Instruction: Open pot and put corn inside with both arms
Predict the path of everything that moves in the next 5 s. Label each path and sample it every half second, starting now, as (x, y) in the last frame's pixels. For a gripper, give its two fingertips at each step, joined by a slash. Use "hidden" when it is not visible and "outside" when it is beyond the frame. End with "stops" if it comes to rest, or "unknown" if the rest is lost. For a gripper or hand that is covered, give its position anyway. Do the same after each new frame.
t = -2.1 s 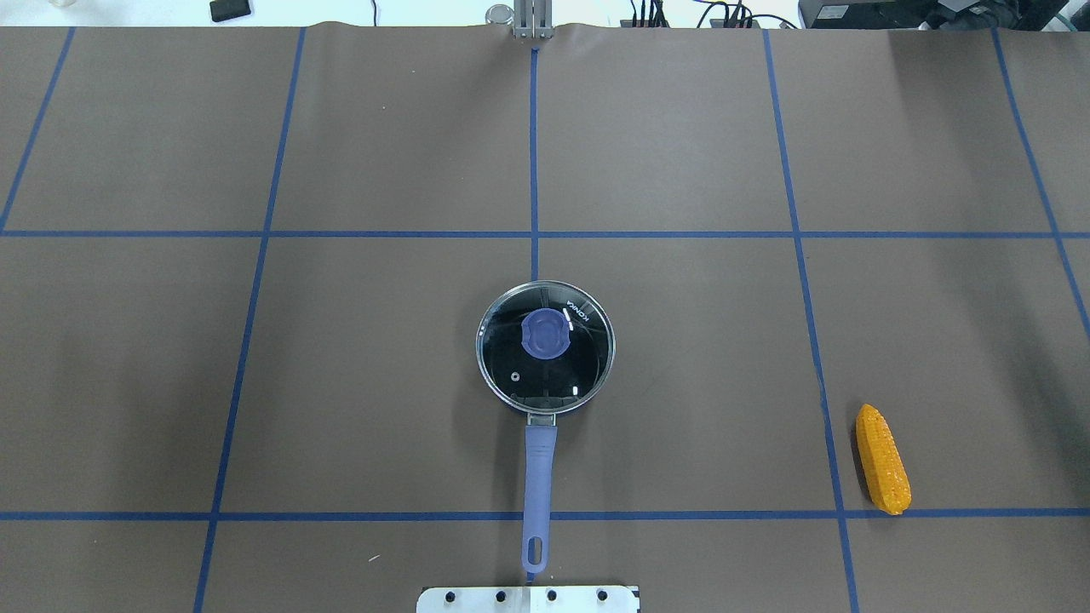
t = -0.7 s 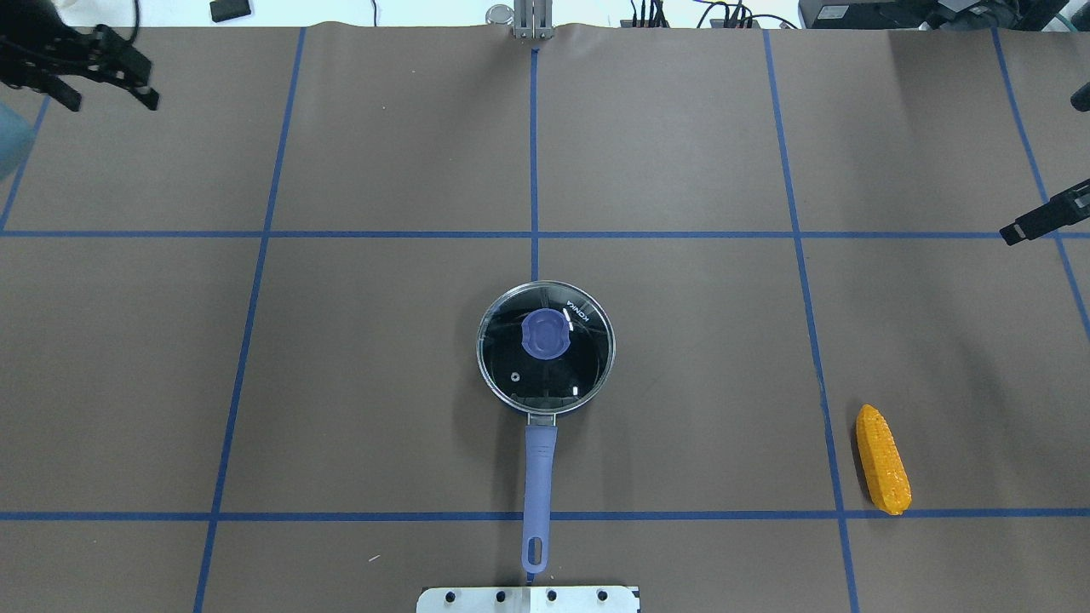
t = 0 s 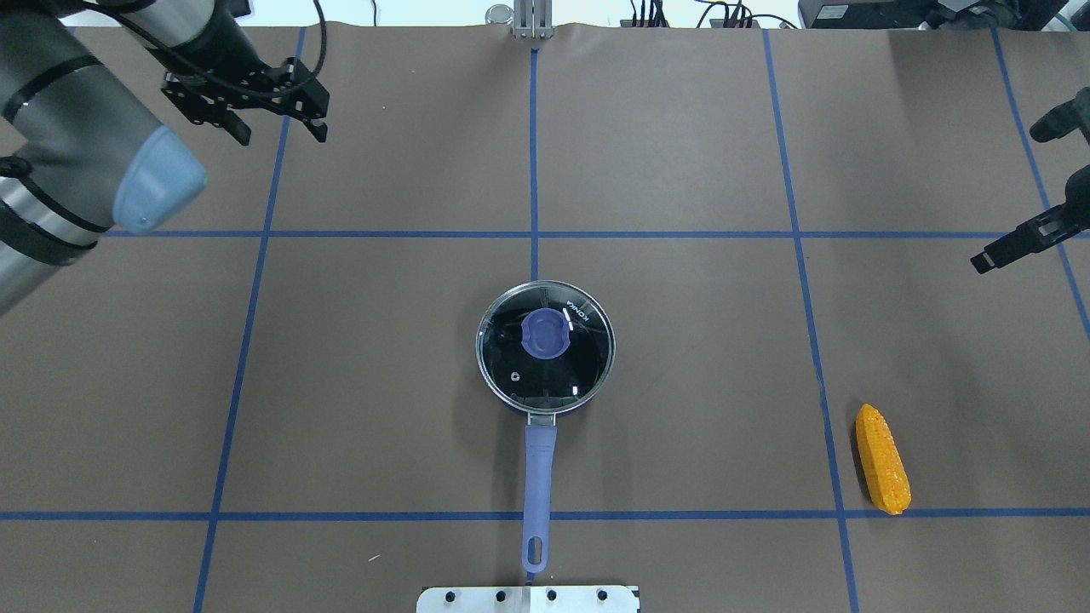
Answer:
robot's left gripper: (295, 150)/(367, 149) (404, 198)/(477, 201) (469, 235)/(542, 243) (489, 266)/(559, 280) (495, 282)/(564, 298) (496, 287)/(564, 304) (502, 298)/(570, 316) stops
robot's right gripper: (951, 291)/(1004, 268) (890, 348)/(946, 325) (885, 386)/(941, 360) (868, 416)/(923, 388) (860, 439)/(915, 409) (858, 454)/(917, 431) (857, 465)/(917, 442) (864, 474)/(924, 451) (861, 490)/(920, 465) (861, 499)/(915, 474) (871, 493)/(914, 470)

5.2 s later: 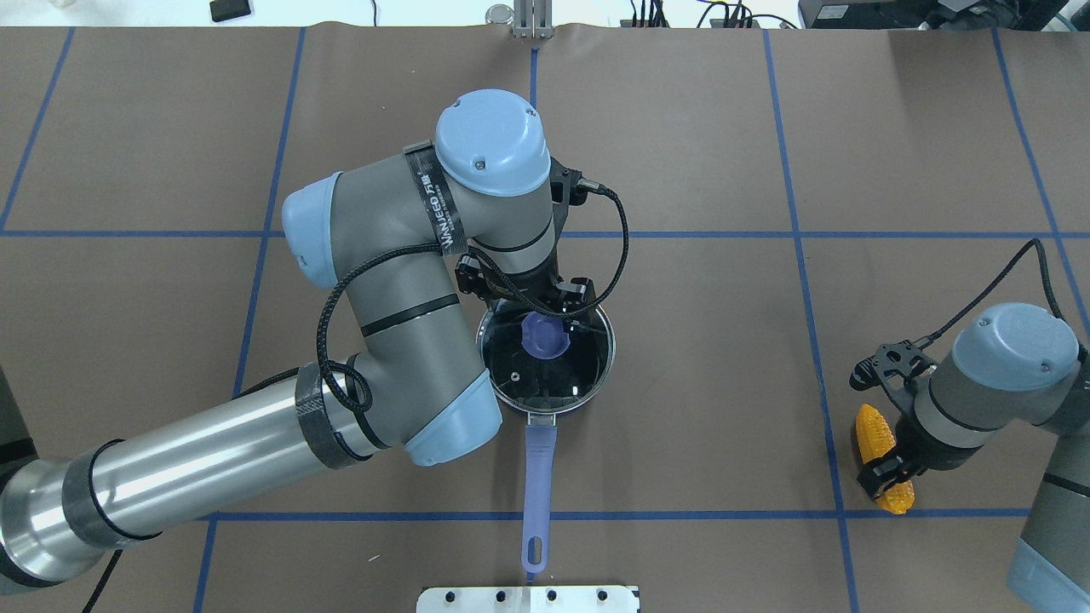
glass lid with blue knob: (545, 347) (545, 347) (545, 347) (545, 347) (545, 347) (545, 347) (545, 347) (545, 347) (543, 344) (537, 322) (516, 284)
yellow corn cob: (884, 460) (886, 460) (889, 451) (887, 439) (879, 429) (872, 419) (872, 419) (871, 420) (862, 417) (823, 391) (763, 354)
robot's left gripper: (498, 303)/(566, 322) (497, 303)/(565, 322) (497, 303)/(564, 322) (496, 303)/(564, 322) (505, 316)/(572, 336) (513, 327)/(578, 348) (518, 328)/(575, 346) (522, 329)/(570, 344) (520, 328)/(567, 343) (515, 307)/(562, 322) (492, 260)/(539, 274)
robot's right gripper: (873, 491)/(914, 469) (877, 489)/(909, 472) (882, 482)/(909, 466) (887, 466)/(913, 450) (870, 451)/(896, 436) (866, 447)/(892, 433) (866, 448)/(891, 434) (866, 449)/(891, 435) (858, 447)/(883, 432) (824, 424)/(850, 410) (744, 379)/(773, 365)

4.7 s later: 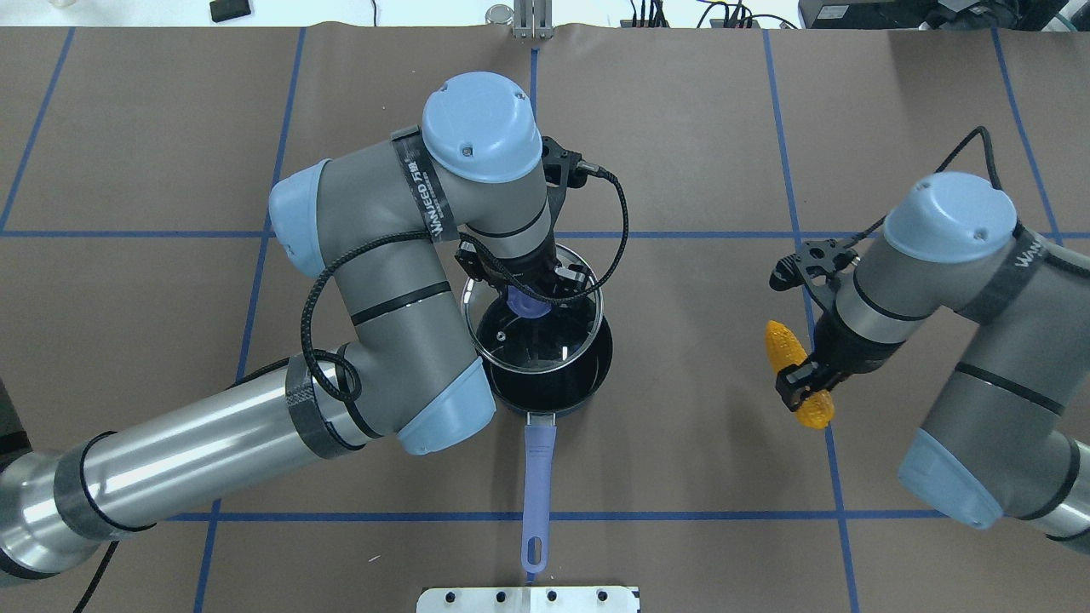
glass lid with blue knob: (533, 308) (507, 271) (441, 250) (361, 233) (305, 225) (294, 225) (283, 225) (235, 234) (186, 248) (174, 262) (174, 265)
yellow corn cob: (799, 375) (743, 344) (685, 323) (618, 317) (569, 328) (558, 343) (547, 358) stops
robot's left gripper: (510, 291)/(557, 305) (476, 245)/(523, 259) (401, 222)/(445, 238) (316, 205)/(355, 226) (279, 203)/(315, 225) (275, 204)/(311, 226) (269, 203)/(304, 225) (202, 203)/(234, 226) (154, 228)/(185, 251) (143, 243)/(171, 266) (149, 243)/(178, 265)
robot's right gripper: (794, 405)/(821, 391) (724, 371)/(754, 356) (665, 349)/(695, 333) (594, 346)/(622, 329) (549, 354)/(579, 339) (537, 367)/(572, 357) (524, 356)/(590, 337) (575, 277)/(641, 264) (665, 236)/(726, 221) (683, 234)/(743, 218) (686, 235)/(746, 219)

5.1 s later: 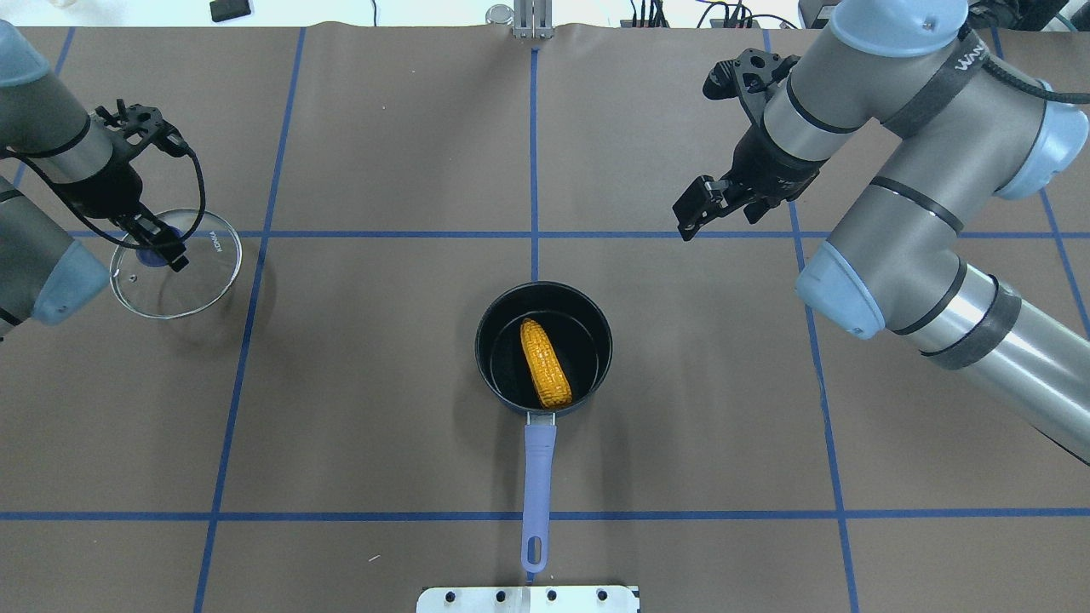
robot's left gripper: (150, 242)/(180, 264) (152, 241)/(182, 262) (156, 239)/(185, 260) (150, 234)/(188, 261) (130, 208)/(172, 236) outside/(34, 181) outside outside outside outside outside
robot's right gripper: (686, 235)/(746, 219) (686, 236)/(746, 219) (685, 237)/(745, 221) (685, 237)/(745, 221) (691, 224)/(751, 208) (722, 200)/(784, 187) (786, 173)/(853, 159) (920, 186)/(993, 180) (1088, 214)/outside outside outside

